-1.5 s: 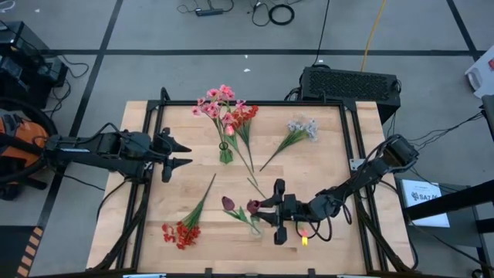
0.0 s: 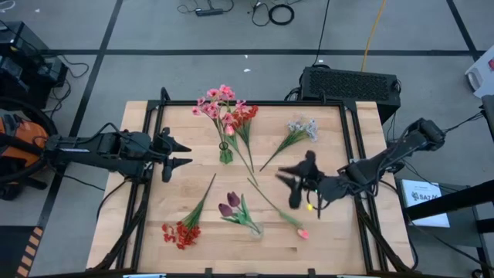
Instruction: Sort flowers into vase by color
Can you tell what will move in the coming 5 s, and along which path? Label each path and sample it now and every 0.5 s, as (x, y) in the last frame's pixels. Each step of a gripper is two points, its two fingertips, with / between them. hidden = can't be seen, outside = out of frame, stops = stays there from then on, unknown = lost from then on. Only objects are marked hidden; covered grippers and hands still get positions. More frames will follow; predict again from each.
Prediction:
robot's left gripper: (192, 150)/(192, 160) (192, 150)/(192, 160) (192, 150)/(192, 160) (192, 150)/(192, 160) (191, 147)/(193, 157) (191, 147)/(193, 157) (191, 147)/(193, 157) (192, 148)/(193, 157) (194, 149)/(196, 159) (195, 151)/(198, 159) (198, 159)/(199, 169)
robot's right gripper: (276, 174)/(278, 169) (264, 155)/(267, 152) (258, 143)/(261, 140) (260, 135)/(263, 132) (261, 132)/(264, 129) stops

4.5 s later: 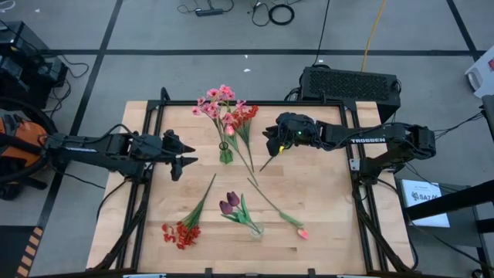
light blue flower bunch: (295, 137) (295, 137) (295, 137) (295, 137) (295, 137) (295, 137) (295, 137) (294, 138) (291, 138) (289, 134) (286, 110)
robot's left gripper: (195, 151)/(198, 159) (198, 159)/(199, 169) (197, 163)/(198, 173) stops
robot's right gripper: (263, 132)/(265, 129) (264, 133)/(267, 130) (259, 129)/(264, 124) (279, 126)/(285, 125) (274, 121)/(278, 122) (279, 126)/(281, 126) (283, 135)/(289, 136) (281, 140)/(289, 142) (286, 136)/(293, 139) (285, 142)/(286, 142) (286, 127)/(286, 127)

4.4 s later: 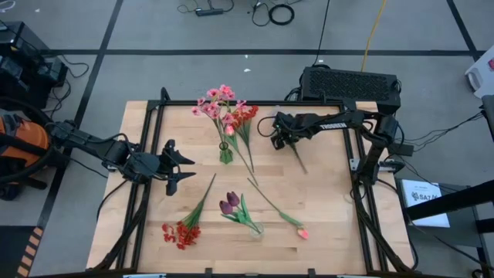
light blue flower bunch: (289, 139) (286, 115) (286, 100) (287, 121) (255, 126) (241, 124) (226, 123) (220, 129) (214, 132) (214, 135) (215, 136)
robot's right gripper: (287, 140)/(288, 139) (293, 135)/(293, 135) (288, 111)/(288, 111) (280, 136)/(280, 136) (239, 130)/(239, 130) (225, 127)/(225, 127) (221, 132)/(221, 132) (220, 139)/(220, 139) (218, 139)/(219, 136) (217, 141)/(219, 134) (226, 143)/(228, 136)

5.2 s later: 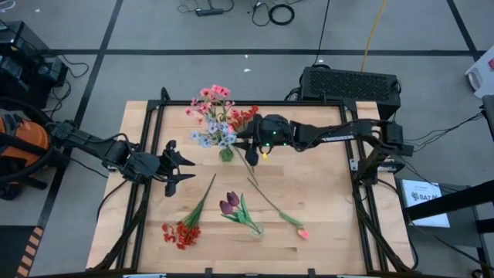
red flower bunch: (245, 127) (245, 127) (245, 127) (245, 127) (245, 127) (245, 127) (246, 128) (247, 130) (254, 134) (277, 144) (283, 162)
pink tulip: (235, 147) (235, 147) (235, 147) (235, 147) (235, 147) (235, 147) (236, 147) (236, 148) (237, 151) (242, 158) (242, 158)
robot's right gripper: (233, 144)/(234, 137) (248, 149)/(251, 144) (261, 156)/(266, 153) (265, 152)/(271, 149) (264, 145)/(268, 143) (255, 144)/(260, 142) (247, 144)/(252, 140) (248, 143)/(253, 140) (263, 147)/(263, 147) (287, 157)/(287, 157) (300, 175)/(300, 175)

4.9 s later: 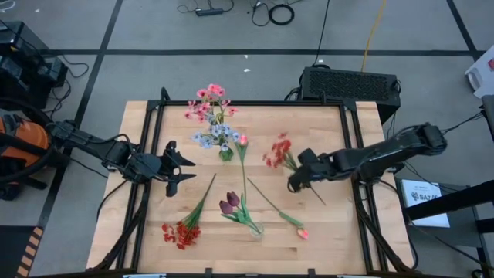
red flower bunch: (285, 160) (276, 171) (271, 188) (266, 205) (252, 212) (245, 215) (245, 214) (249, 222) (255, 220) stops
robot's right gripper: (298, 172)/(298, 172) (293, 180)/(293, 180) (268, 202)/(268, 202) (257, 213)/(257, 213) (251, 219)/(251, 218) (249, 223)/(248, 221) (249, 225)/(248, 221) (250, 229)/(249, 220) (260, 222)/(259, 213) (268, 222)/(267, 213) (281, 217)/(282, 210)

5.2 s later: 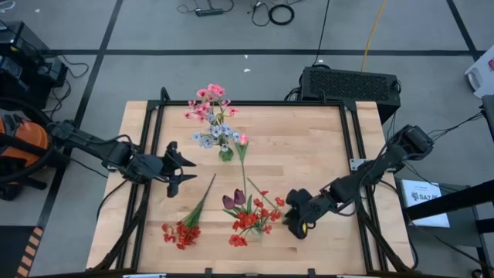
red flower bunch: (186, 223) (186, 223) (186, 223) (186, 223) (186, 223) (186, 223) (186, 223) (188, 223) (199, 226) (221, 233) (218, 239)
robot's left gripper: (196, 166)/(197, 176) (198, 167)/(198, 178) (197, 168)/(199, 177) (198, 175)/(198, 186) (204, 187)/(198, 195) (195, 192)/(187, 192) (198, 210)/(190, 207) (201, 213)/(193, 210) (199, 213)/(197, 213) (213, 220)/(213, 220) (214, 234)/(213, 235)
robot's right gripper: (283, 223)/(285, 217) (290, 232)/(291, 230) (289, 228)/(289, 227) (283, 218)/(284, 218) (280, 212)/(281, 212) (280, 210)/(280, 210) (280, 210)/(280, 210) (279, 208)/(279, 208) (285, 210)/(285, 210) (295, 198)/(295, 197) (311, 189)/(311, 189)

